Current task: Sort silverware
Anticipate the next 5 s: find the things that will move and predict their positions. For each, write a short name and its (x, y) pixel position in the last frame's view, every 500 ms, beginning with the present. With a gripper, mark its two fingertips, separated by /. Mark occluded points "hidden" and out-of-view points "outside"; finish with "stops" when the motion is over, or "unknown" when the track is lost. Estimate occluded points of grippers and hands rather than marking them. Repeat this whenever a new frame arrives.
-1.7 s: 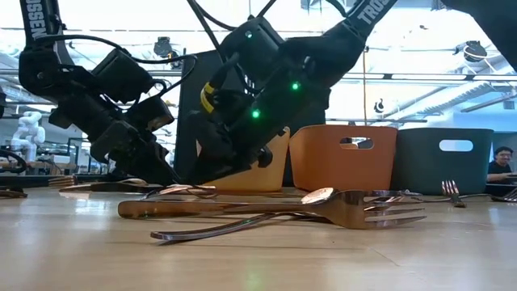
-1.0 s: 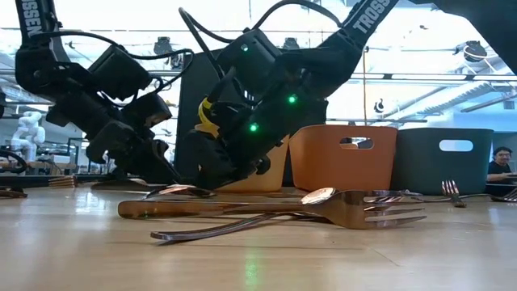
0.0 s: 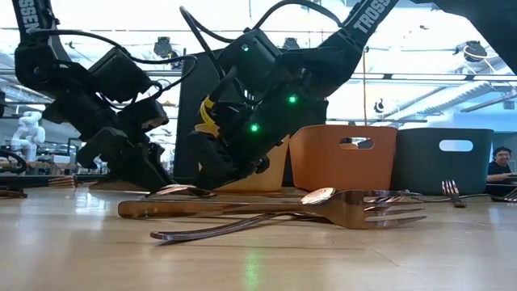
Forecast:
copper knife: (147, 188) (144, 188) (142, 188) (139, 183) (144, 147) (172, 85) (224, 49) (286, 55) (338, 63) (383, 73) (380, 68)
robot's left gripper: (166, 199)/(159, 200) (161, 201)/(160, 201) (161, 201)/(161, 201) (164, 196)/(164, 196) (167, 150)/(167, 150) (189, 74)/(189, 75) (243, 52)/(243, 52) (308, 60)/(308, 61) (340, 58)/(340, 58) (386, 71)/(386, 71) (383, 65)/(383, 65)
robot's right gripper: (202, 204)/(202, 204) (200, 194)/(200, 194) (196, 190)/(205, 189) (203, 150)/(215, 151) (234, 119)/(245, 119) (308, 77)/(319, 83) (323, 56)/(333, 65) (337, 29)/(346, 41) (349, 16)/(358, 27) (369, 13)/(379, 22) (373, 11)/(382, 18)

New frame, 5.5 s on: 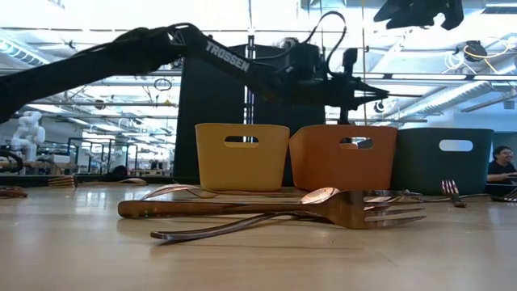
copper knife: (380, 95) (380, 107) (372, 117) (364, 124) (364, 124) (364, 124) (364, 124) (364, 124) hidden hidden hidden
robot's left gripper: (387, 91)/(387, 92) (388, 102)/(388, 103) (382, 117)/(382, 117) (381, 123)/(380, 123) (383, 121)/(380, 126) (383, 121)/(380, 128) (381, 122)/(378, 128) (382, 119)/(379, 126) (377, 124)/(371, 133) (382, 120)/(372, 134) (350, 75)/(349, 89)

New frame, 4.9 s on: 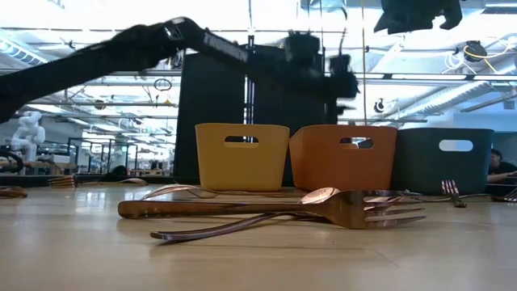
robot's left gripper: (358, 88)/(355, 103) (290, 46)/(293, 45) (231, 9)/outside (115, 61)/(112, 54) (118, 113)/(110, 99) (265, 110)/(267, 102) (258, 178)/(249, 182) (257, 184)/(246, 190) (243, 203)/(233, 210) (233, 223)/(223, 233) (230, 213)/(230, 213)
robot's right gripper: (376, 29)/(388, 32) (346, 7)/(347, 19) (348, 12)/(339, 29) (358, 38)/(345, 51) (376, 53)/(360, 67) (379, 59)/(363, 72) (393, 98)/(381, 105) (391, 96)/(379, 103) (390, 94)/(377, 101) stops

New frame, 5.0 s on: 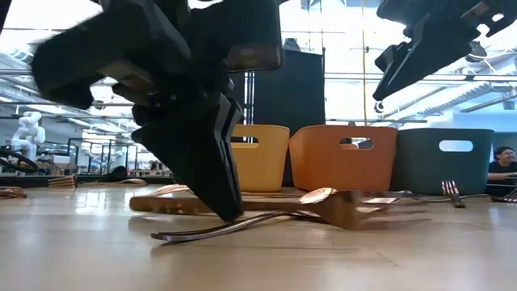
copper fork: (280, 208) (270, 160) (260, 111) (264, 74) (284, 91) (294, 115) (289, 123) hidden hidden hidden hidden
copper spoon: (277, 206) (269, 206) (262, 205) stops
robot's left gripper: (230, 213)/(230, 213) (226, 93)/(226, 93) (256, 101)/(256, 101) (281, 79)/(281, 79) (312, 97)/(312, 97) (323, 129)/(323, 129) (311, 135)/(311, 135) (310, 137)/(316, 132) (287, 86)/(294, 83) (184, 81)/(190, 82) (109, 153)/(117, 155)
robot's right gripper: (388, 91)/(376, 99) (365, 69)/(362, 72) (335, 73)/(338, 73) (331, 76)/(337, 80) (333, 57)/(341, 62) (333, 58)/(340, 63) (334, 62)/(341, 66) (336, 70)/(342, 74) (346, 55)/(352, 61) (344, 54)/(350, 63) (334, 70)/(341, 80)

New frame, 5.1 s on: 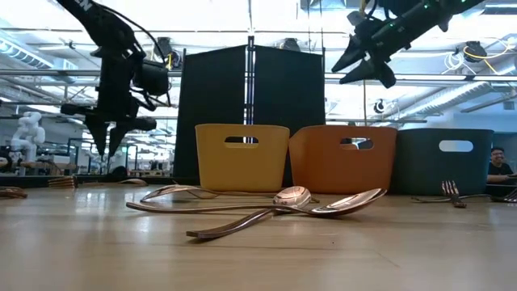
copper fork: (79, 183) (79, 183) (79, 183) (79, 183) (79, 182) (85, 178) (116, 150) (190, 85) (246, 67) (288, 78) (303, 96)
robot's left gripper: (103, 152)/(111, 154) (89, 171)/(98, 172) (77, 182)/(86, 183) (81, 185)/(89, 186) (83, 186)/(90, 186) (88, 186)/(88, 186) (123, 154)/(123, 154) (203, 76)/(203, 76) (252, 63)/(252, 63) (295, 79)/(295, 79) (314, 103)/(314, 103)

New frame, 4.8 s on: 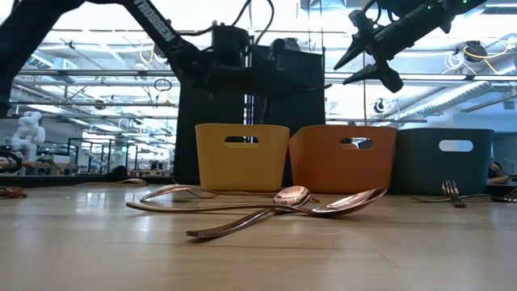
copper fork: (302, 91) (305, 103) (305, 115) (306, 125) hidden hidden hidden hidden hidden hidden hidden
robot's left gripper: (310, 90)/(310, 90) (317, 105)/(317, 105) (313, 126)/(313, 126) (317, 128)/(316, 131) (319, 125)/(315, 133) (318, 126)/(313, 134) (319, 65)/(319, 72) (323, 51)/(324, 53) (339, 26)/(344, 23) outside (432, 80)/(449, 71)
robot's right gripper: (334, 70)/(342, 82) (335, 71)/(343, 83) (333, 67)/(341, 79) (332, 65)/(339, 78) (332, 65)/(339, 78) (332, 65)/(339, 77) (328, 54)/(334, 67) (331, 32)/(334, 47) outside/(357, 19) outside/(394, 0) outside/(414, 7)

